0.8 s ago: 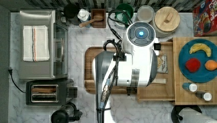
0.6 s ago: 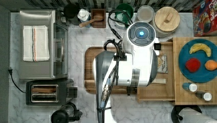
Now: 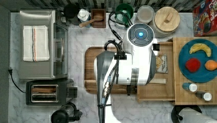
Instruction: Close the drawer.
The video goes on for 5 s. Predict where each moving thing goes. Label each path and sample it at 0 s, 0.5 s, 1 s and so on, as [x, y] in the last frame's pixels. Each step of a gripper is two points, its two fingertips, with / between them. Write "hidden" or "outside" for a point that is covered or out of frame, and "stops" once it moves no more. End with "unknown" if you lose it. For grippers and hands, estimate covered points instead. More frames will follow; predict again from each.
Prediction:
wooden drawer with black handle: [157, 71] [157, 71] [157, 71] [157, 71] [157, 71] [160, 71] [167, 71] [176, 71] [186, 71] [191, 71] [192, 71]
bag of potato chips: [153, 64] [153, 64] [153, 64] [153, 64] [153, 64] [156, 64] [163, 64] [172, 64] hidden hidden hidden
cream rectangular packet: [156, 81] [156, 81] [156, 81] [156, 81] [156, 81] [158, 81] [165, 81] [174, 81] hidden hidden hidden
gripper: [132, 59]/[126, 54] [126, 62]/[114, 52] [118, 66]/[109, 62] [115, 67]/[112, 67] [118, 68]/[115, 68] [128, 69]/[126, 69] [138, 68]/[135, 69] [146, 67]/[144, 67] [158, 67]/[155, 68] [165, 67]/[163, 68] [164, 66]/[162, 67]

